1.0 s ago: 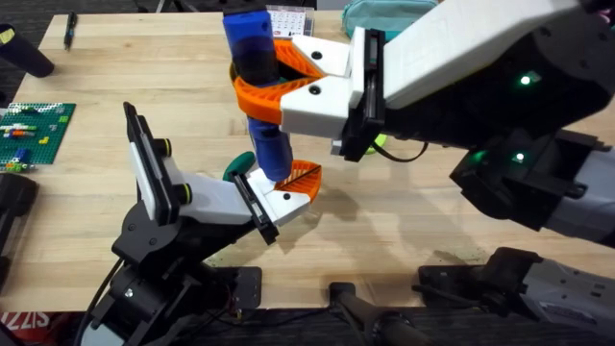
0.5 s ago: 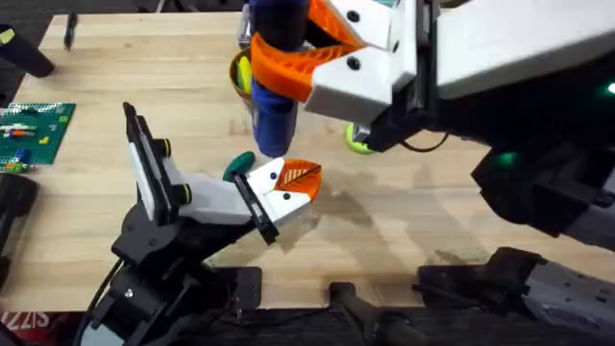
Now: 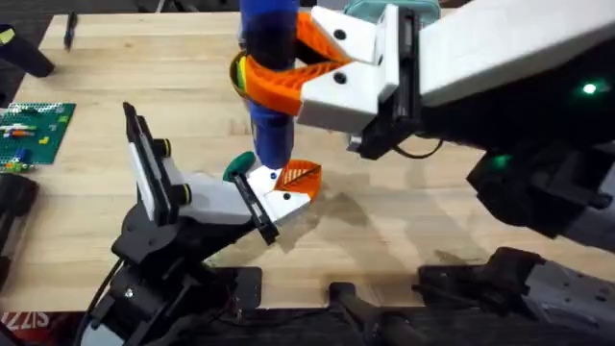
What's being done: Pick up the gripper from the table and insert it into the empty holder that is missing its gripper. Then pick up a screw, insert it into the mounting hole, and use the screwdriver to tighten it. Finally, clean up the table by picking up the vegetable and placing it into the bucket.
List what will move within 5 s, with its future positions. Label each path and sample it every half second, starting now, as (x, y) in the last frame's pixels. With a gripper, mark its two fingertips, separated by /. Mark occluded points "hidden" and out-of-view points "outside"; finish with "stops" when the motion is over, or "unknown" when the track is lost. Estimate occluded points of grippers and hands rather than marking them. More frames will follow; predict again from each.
blue electric screwdriver: (271, 81) (267, 83) (266, 84) (265, 86) (264, 91) (264, 93) (266, 65) (267, 64) (269, 72) (271, 79) (270, 83)
right gripper: (247, 67)/(259, 33) (243, 72)/(255, 37) (240, 73)/(252, 39) (239, 76)/(251, 42) (238, 81)/(250, 47) (238, 82)/(250, 48) (239, 49)/(262, 11) (242, 47)/(264, 11) (244, 54)/(262, 22) (247, 62)/(261, 32) (247, 66)/(259, 37)

